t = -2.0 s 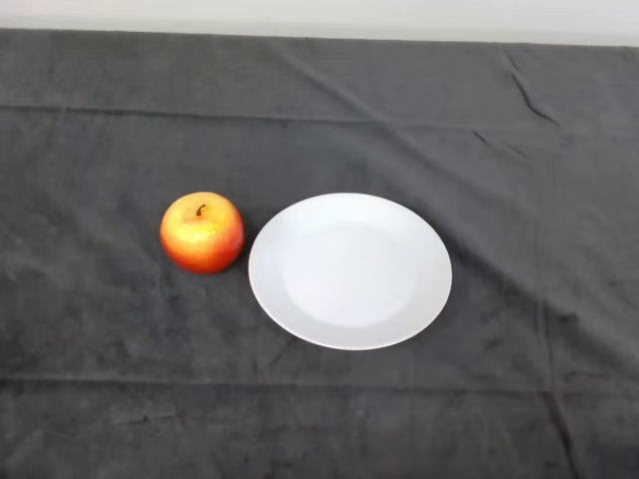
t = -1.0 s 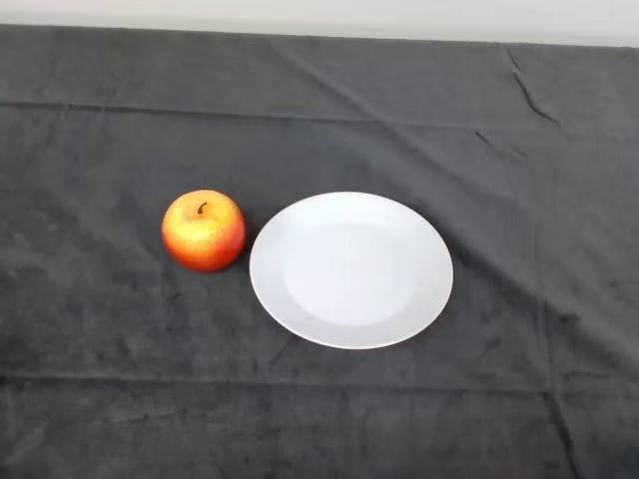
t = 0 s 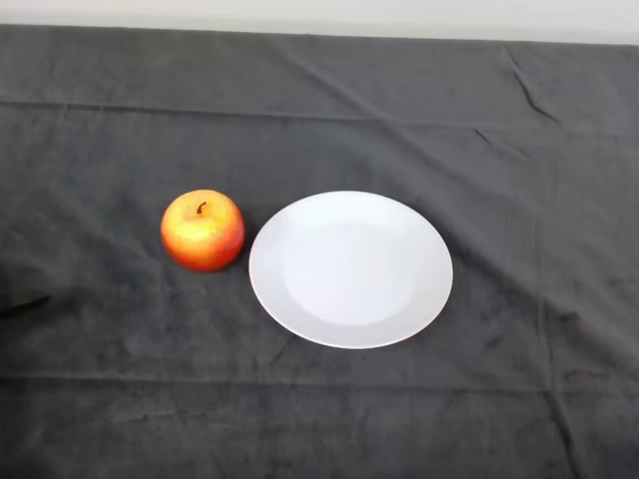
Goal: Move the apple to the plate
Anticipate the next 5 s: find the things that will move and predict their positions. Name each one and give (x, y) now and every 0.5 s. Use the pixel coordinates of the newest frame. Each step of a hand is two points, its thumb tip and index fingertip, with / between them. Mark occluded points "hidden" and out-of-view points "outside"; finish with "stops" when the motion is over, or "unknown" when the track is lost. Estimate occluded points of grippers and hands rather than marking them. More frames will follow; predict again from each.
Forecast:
red-yellow apple: (203, 231) (203, 231) (203, 231) (203, 231) (203, 231) (213, 246) (214, 217) (228, 149) (243, 175) (297, 208) (340, 243)
white plate: (350, 269) (350, 269) (350, 269) (350, 269) (352, 265) (355, 261) (357, 250) (352, 259) stops
black robot hand: outside (152, 301)/(2, 237) (196, 290)/(48, 121) (248, 287)/(123, 119) (269, 298)/(154, 126) (268, 285)/(240, 198) (269, 257)/(243, 167) (278, 199)/(262, 89) (291, 222)/(276, 117) (337, 258)/(336, 156) (375, 297)/(386, 195)

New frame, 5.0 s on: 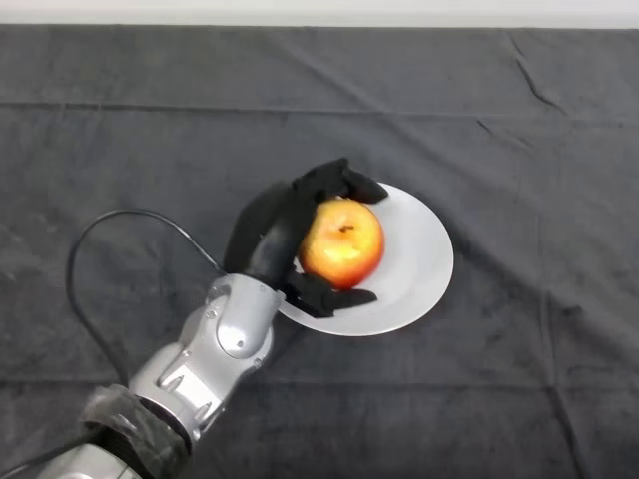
red-yellow apple: (340, 243) (359, 261) (345, 257) (349, 266) (348, 261) (352, 268) stops
black robot hand: (375, 297)/(386, 195) (391, 317)/(406, 216) (391, 341)/(376, 146) (356, 342)/(338, 135) (289, 301)/(222, 73) (172, 275)/(9, 35) outside outside outside outside outside

